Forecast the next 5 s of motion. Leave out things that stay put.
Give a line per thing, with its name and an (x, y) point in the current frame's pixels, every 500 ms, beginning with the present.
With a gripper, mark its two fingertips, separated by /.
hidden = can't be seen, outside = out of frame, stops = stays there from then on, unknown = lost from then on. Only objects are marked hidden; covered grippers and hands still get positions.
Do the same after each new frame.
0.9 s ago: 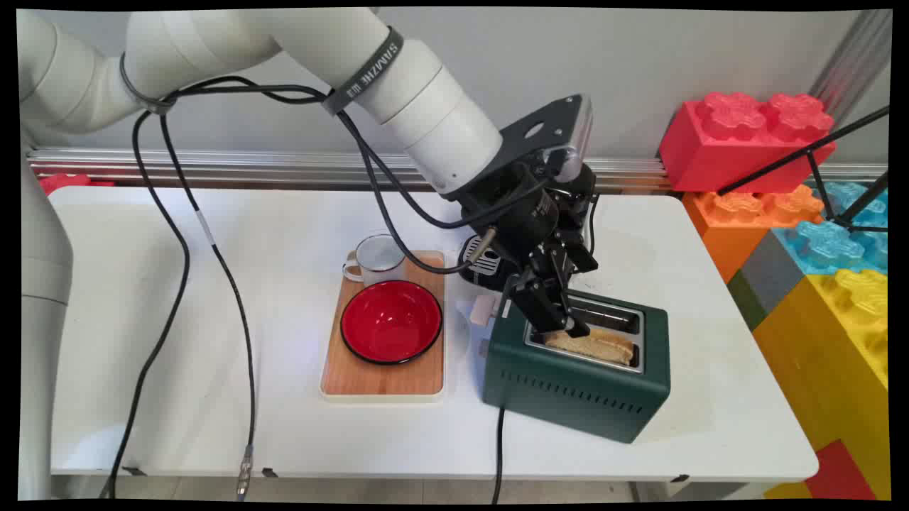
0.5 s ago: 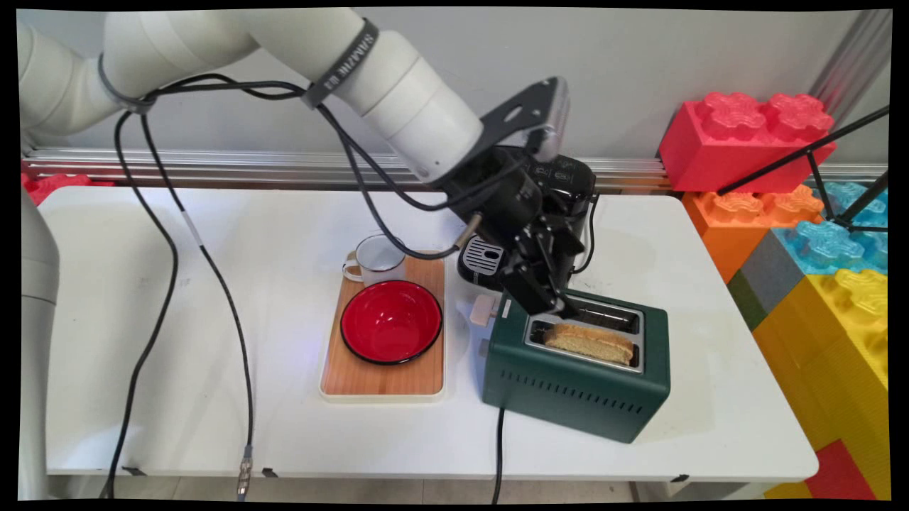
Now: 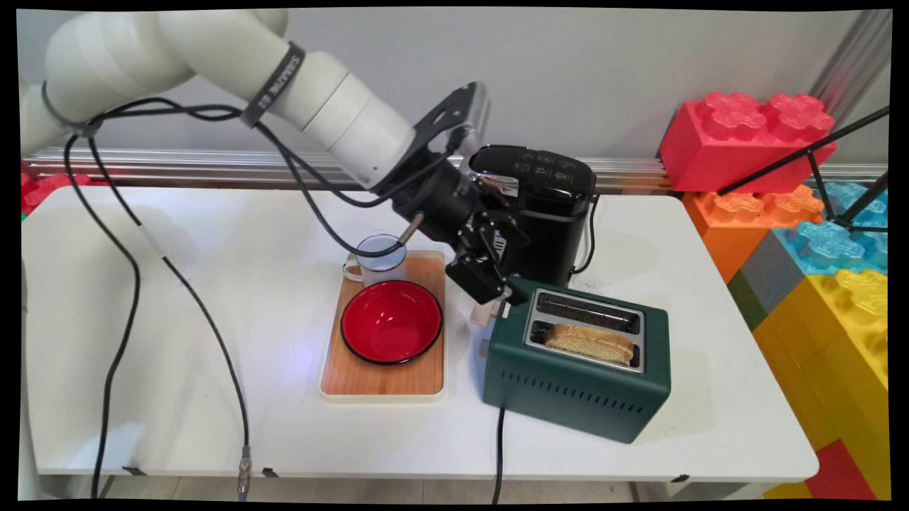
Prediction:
black robot gripper: (520, 298)/(527, 241) (503, 298)/(510, 246) (491, 300)/(498, 247) (487, 301)/(493, 251) (484, 300)/(489, 265) (481, 300)/(486, 280) (479, 300)/(483, 293) (481, 302)/(485, 295) (481, 307)/(486, 300) (481, 312)/(486, 305) (482, 317)/(486, 310)

